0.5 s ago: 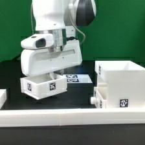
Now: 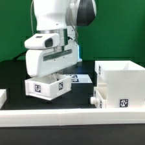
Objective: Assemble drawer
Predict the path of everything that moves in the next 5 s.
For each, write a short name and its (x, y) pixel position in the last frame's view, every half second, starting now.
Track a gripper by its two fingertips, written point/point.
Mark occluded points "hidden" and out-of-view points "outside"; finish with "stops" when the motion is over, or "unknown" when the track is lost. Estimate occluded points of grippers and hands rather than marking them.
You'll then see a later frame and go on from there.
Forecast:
white drawer with knob: (48, 85) (57, 84) (65, 83) (71, 83) (73, 84) (77, 84) (81, 86) (84, 87) (85, 86) (86, 86) (90, 86)
gripper: (57, 84)/(57, 84) (57, 83)/(58, 82) (60, 82)/(60, 82) (65, 81)/(65, 80) (71, 80)/(71, 80) (72, 82)/(72, 81) (76, 84)/(76, 83) (77, 84)/(76, 84) (76, 84)/(76, 84) (79, 83)/(79, 82) (81, 84)/(81, 84)

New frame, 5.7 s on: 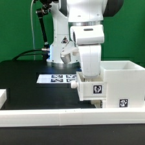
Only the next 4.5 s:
white drawer with knob: (95, 86) (95, 86) (95, 86) (95, 86) (95, 86) (95, 86) (103, 86) (113, 86) (115, 86) (118, 86)
gripper: (88, 84)/(87, 83) (90, 78)/(88, 74) (78, 66)/(76, 60) (74, 68)/(71, 62) (65, 89)/(64, 79) (75, 98)/(72, 88) (79, 97)/(76, 88) (92, 96)/(88, 86) (97, 96)/(92, 87) (77, 96)/(74, 87)

